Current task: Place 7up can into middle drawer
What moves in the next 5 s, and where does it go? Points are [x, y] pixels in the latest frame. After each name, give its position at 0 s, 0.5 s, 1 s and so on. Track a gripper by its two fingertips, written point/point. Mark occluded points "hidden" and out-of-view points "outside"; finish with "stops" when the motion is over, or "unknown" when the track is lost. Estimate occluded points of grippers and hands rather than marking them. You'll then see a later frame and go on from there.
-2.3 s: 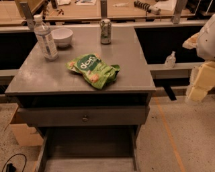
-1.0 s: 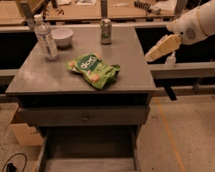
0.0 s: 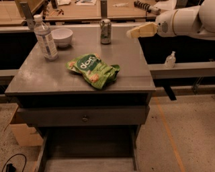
green and silver 7up can: [106, 32] [106, 32] [106, 32] [106, 31] [106, 31] [107, 30] [108, 29] [109, 29] [111, 29] [106, 34] [98, 39]
robot gripper with yellow fingers: [128, 35]/[137, 27] [119, 35]/[128, 28] [105, 36]/[113, 30] [103, 35]/[109, 29] [100, 33]/[104, 29] [99, 31]/[102, 28] [100, 30]/[103, 27] [101, 30]/[104, 27] [102, 30]/[105, 27] [97, 35]/[100, 31] [88, 40]/[93, 36]

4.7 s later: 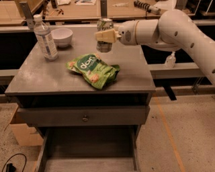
green and silver 7up can: [104, 36] [96, 40] [88, 46] [81, 47] [63, 67] [50, 92] [50, 111] [55, 123] [60, 139] [63, 144] [64, 145]
robot gripper with yellow fingers: [95, 36]/[99, 33] [85, 41]/[90, 37] [77, 46]/[82, 41] [68, 46]/[74, 42] [49, 68]/[57, 60] [35, 96]/[46, 83] [35, 116]/[46, 101] [41, 130]/[51, 113] [50, 147]/[60, 128] [54, 154]/[62, 134] [55, 155]/[64, 135]

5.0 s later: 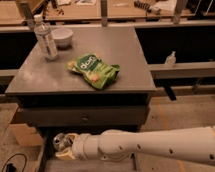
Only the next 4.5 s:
green and silver 7up can: [64, 145] [70, 151] [75, 155] [79, 152] [81, 152] [83, 153] [87, 156] stops
robot gripper with yellow fingers: [55, 155]/[64, 135] [62, 161]/[70, 141] [68, 165]/[76, 145] [73, 161]/[80, 143] [75, 160]/[82, 143] [77, 161]/[84, 144] [78, 166]/[87, 142] [82, 169]/[96, 136] [88, 165]/[102, 138] [92, 160]/[104, 141]

